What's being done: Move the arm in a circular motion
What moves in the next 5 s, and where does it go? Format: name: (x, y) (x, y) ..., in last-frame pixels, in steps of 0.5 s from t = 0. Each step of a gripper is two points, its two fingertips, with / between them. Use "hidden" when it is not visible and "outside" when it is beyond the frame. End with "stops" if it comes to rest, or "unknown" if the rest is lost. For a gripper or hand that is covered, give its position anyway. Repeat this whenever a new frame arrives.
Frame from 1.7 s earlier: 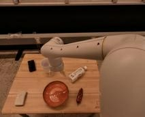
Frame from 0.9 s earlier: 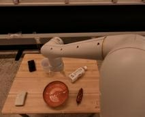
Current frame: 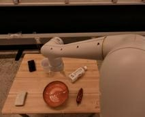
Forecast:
robot's right gripper: (51, 76)/(65, 75) (52, 76)/(66, 74) (53, 75)/(67, 74) (54, 75)/(68, 73) (55, 74)/(69, 73) (56, 75)/(71, 74) (58, 75)/(73, 73) (60, 74)/(74, 73) (60, 74)/(74, 73) (60, 74)/(75, 72) (61, 73)/(75, 72)

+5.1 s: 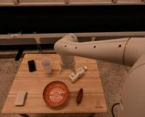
robot's right gripper: (61, 73)/(75, 72) (62, 72)/(76, 71) (63, 72)/(77, 70) (64, 71)/(78, 70) (64, 71)/(78, 69) (64, 70)/(78, 69) (64, 70)/(78, 69) (65, 70)/(78, 68) stops

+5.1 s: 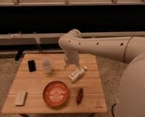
robot's right gripper: (65, 69)/(79, 67) (65, 68)/(79, 66) (65, 68)/(78, 65) (64, 67)/(77, 64) (61, 65)/(74, 62) (61, 66)/(74, 62) (56, 66)/(69, 62) (53, 68)/(66, 63) (52, 74)/(66, 69) (57, 75)/(71, 71) (56, 76)/(71, 72)

